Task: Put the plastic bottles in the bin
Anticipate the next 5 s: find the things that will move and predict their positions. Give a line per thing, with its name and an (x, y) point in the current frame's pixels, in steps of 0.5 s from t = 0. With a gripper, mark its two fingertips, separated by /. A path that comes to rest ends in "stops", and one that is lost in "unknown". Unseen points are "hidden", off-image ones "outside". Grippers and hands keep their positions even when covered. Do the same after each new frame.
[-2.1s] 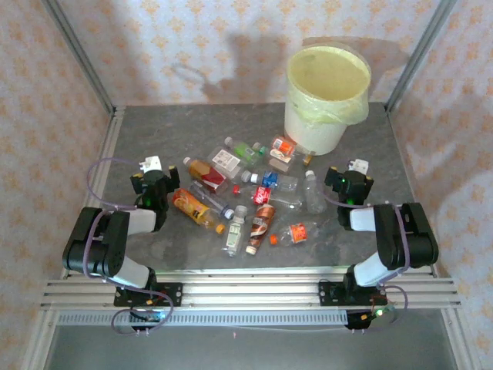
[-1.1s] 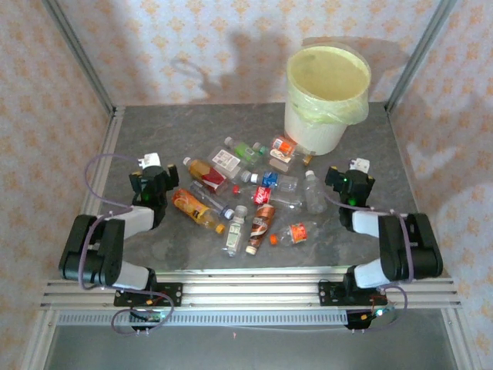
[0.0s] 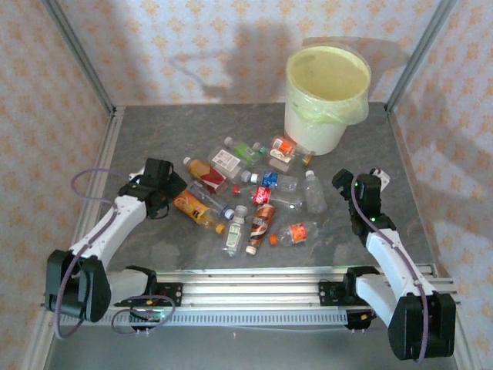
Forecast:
orange juice bottle with yellow cap: (197, 210) (197, 210) (197, 210) (196, 213) (190, 201) (212, 171) (228, 167) (242, 163) (248, 158) (277, 109) (314, 49)
robot's left gripper: (156, 204)/(177, 185) (172, 209)/(188, 190) (176, 211)/(189, 194) (176, 211)/(187, 197) (169, 193)/(178, 180) (201, 142)/(213, 135) (228, 140)/(240, 136) (230, 141)/(242, 136) (226, 140)/(246, 131) (180, 138)/(200, 121) (163, 180)/(186, 162)
robot's right gripper: (344, 174)/(365, 192) (341, 178)/(362, 194) (338, 178)/(360, 193) (336, 176)/(357, 191) (319, 160)/(339, 171) (259, 158)/(278, 156) (228, 177)/(248, 167) (232, 173)/(244, 168) (238, 168)/(250, 163) (276, 129)/(289, 128) (309, 46)/(322, 47)

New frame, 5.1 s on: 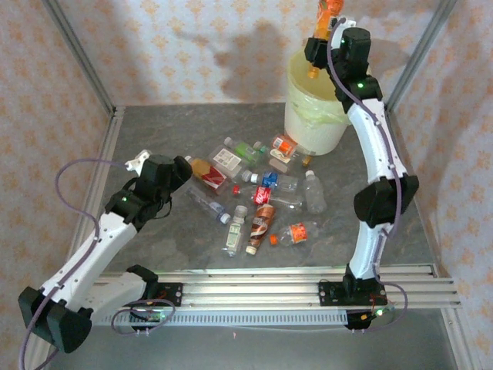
clear unlabelled bottle with white cap: (314, 193) (314, 193) (314, 193) (314, 193) (314, 193) (314, 193) (314, 193) (316, 193) (321, 193) (330, 192) (335, 175)
robot's left gripper: (159, 183)/(181, 164) (152, 192)/(174, 172) (155, 194)/(178, 175) (156, 195)/(179, 176) (164, 194)/(186, 176) (173, 193)/(194, 175) (180, 191)/(200, 172) (181, 190)/(202, 172) stops
robot's right gripper: (311, 41)/(324, 43) (305, 58)/(317, 58) (290, 69)/(307, 68) (288, 70)/(306, 69) (303, 72)/(328, 74) (310, 135)/(337, 142) (309, 189)/(333, 195) (305, 190)/(325, 195) (315, 194)/(332, 199) (326, 192)/(341, 197) (327, 175)/(339, 181)

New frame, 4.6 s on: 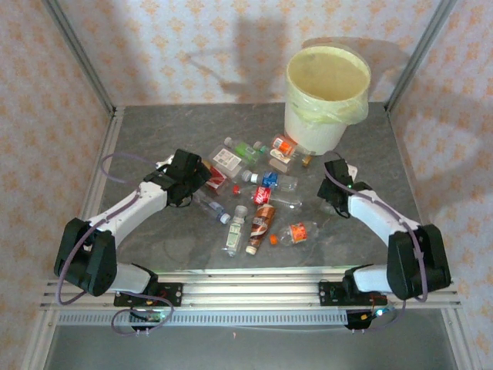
clear unlabelled bottle with white cap: (332, 191) (336, 171) (343, 113) (340, 71) (337, 62) hidden hidden (332, 85) hidden hidden hidden
robot's left gripper: (183, 192)/(203, 174) (184, 191)/(204, 172) (173, 193)/(191, 171) (170, 195)/(188, 174) (166, 198)/(184, 176) (162, 203)/(179, 180) (161, 203)/(178, 181) (162, 204)/(179, 182) (164, 206)/(181, 184) (172, 205)/(190, 184) (180, 202)/(197, 181)
robot's right gripper: (327, 190)/(341, 195) (327, 173)/(340, 179) (338, 132)/(350, 137) (330, 72)/(343, 77) (327, 58)/(340, 63) (338, 68)/(353, 70) (338, 74)/(356, 74) (338, 76)/(359, 76) (334, 67)/(357, 67) (325, 61)/(355, 62) (320, 95)/(350, 98)

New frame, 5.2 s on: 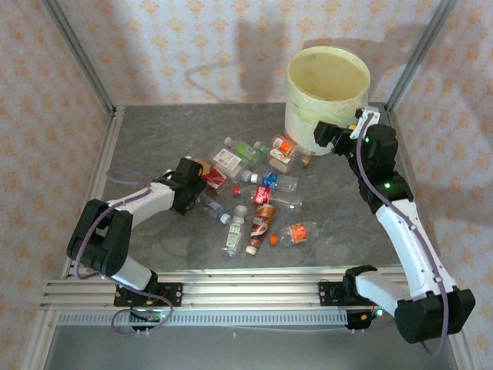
slim bluish clear bottle: (207, 203) (208, 204) (203, 202) (196, 193) (206, 180) (243, 164) (253, 160) (254, 159) (257, 157) (263, 158) (284, 121)
robot's left gripper: (184, 203)/(198, 184) (187, 202)/(197, 186) (186, 200)/(193, 188) (168, 180)/(176, 170) (195, 153)/(203, 147) (237, 134)/(245, 131) (245, 131)/(253, 128) (247, 131)/(254, 128) (243, 135)/(260, 127) (211, 126)/(229, 114) (168, 154)/(190, 137)
robot's right gripper: (322, 122)/(349, 126) (321, 126)/(349, 129) (319, 127)/(347, 129) (319, 123)/(347, 126) (299, 129)/(324, 130) (248, 163)/(266, 154) (238, 161)/(253, 154) (241, 161)/(250, 158) (245, 160)/(253, 157) (254, 162)/(263, 159) (275, 123)/(285, 121)

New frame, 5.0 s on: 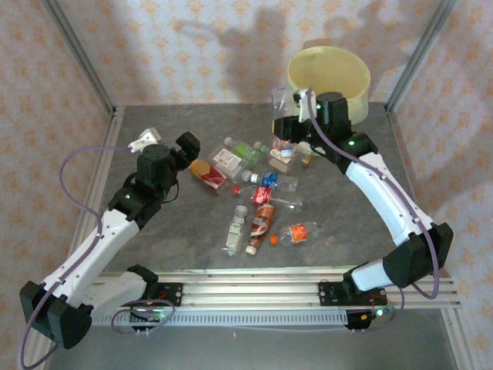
slim bluish clear bottle: (284, 121) (313, 66) (333, 57) (335, 70) (334, 83) hidden hidden hidden hidden hidden hidden
robot's left gripper: (169, 154)/(190, 137) (160, 169)/(182, 150) (160, 172)/(182, 153) (160, 175)/(181, 156) (163, 176)/(185, 158) (167, 177)/(190, 160) (174, 176)/(197, 161) (197, 194)/(226, 190) (212, 230)/(239, 238) (214, 235)/(241, 243) (219, 235)/(237, 240)
robot's right gripper: (275, 123)/(284, 122) (305, 64)/(315, 65) (330, 52)/(341, 54) (328, 72)/(339, 74) (326, 81)/(341, 83) (326, 78)/(346, 81) (325, 70)/(347, 73) (321, 77)/(348, 80) (330, 90)/(361, 96) (330, 92)/(361, 97) (329, 95)/(359, 100)

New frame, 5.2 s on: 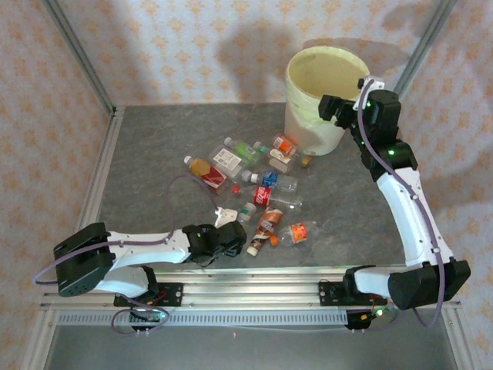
clear bottle with white and green label: (237, 227) (244, 214) (259, 191) (275, 167) (288, 148) (292, 134) (298, 118) (313, 74) (329, 59) (327, 69) hidden
robot's left gripper: (222, 235)/(238, 239) (226, 224)/(241, 228) (235, 179)/(251, 183) (260, 165)/(276, 171) (272, 157)/(287, 163) (270, 155)/(290, 162) (238, 150)/(265, 152) (211, 160)/(240, 157) (193, 163)/(223, 160) (183, 169)/(213, 163) (183, 171)/(213, 165)
robot's right gripper: (327, 98)/(358, 103) (316, 123)/(344, 125) (308, 123)/(330, 130) (284, 127)/(300, 134) (277, 141)/(288, 146) (279, 139)/(288, 144) (288, 112)/(301, 115) (302, 68)/(316, 72) (319, 52)/(334, 56) (312, 76)/(327, 80) (312, 76)/(335, 81)

